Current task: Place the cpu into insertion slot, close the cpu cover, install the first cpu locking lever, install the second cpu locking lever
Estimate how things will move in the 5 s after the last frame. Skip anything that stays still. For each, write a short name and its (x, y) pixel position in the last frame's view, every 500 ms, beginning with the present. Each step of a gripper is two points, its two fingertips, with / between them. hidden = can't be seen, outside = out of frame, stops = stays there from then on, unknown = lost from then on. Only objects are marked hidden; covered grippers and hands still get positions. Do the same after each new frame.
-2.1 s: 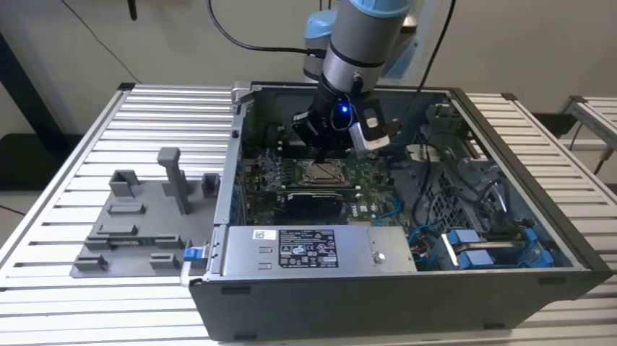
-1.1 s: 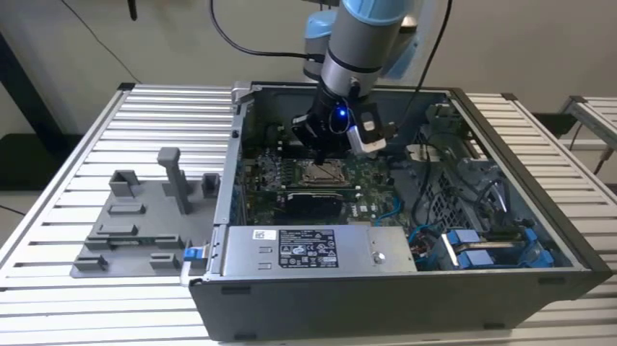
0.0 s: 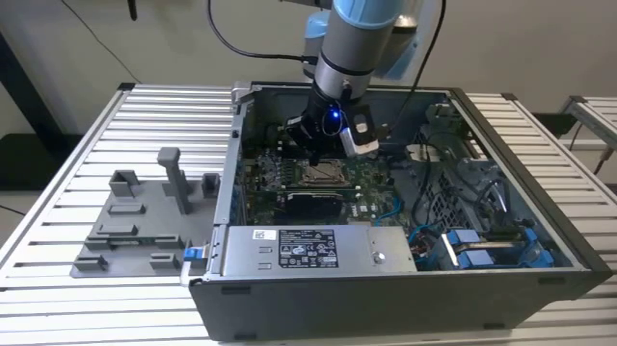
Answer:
gripper: (315, 164)/(314, 164) (314, 164)/(314, 164) (315, 166)/(314, 166) (313, 166)/(312, 166) (310, 167)/(310, 167) (308, 169)/(307, 169) (304, 172)/(304, 172) (303, 174)/(303, 174) (302, 177)/(302, 177) stops

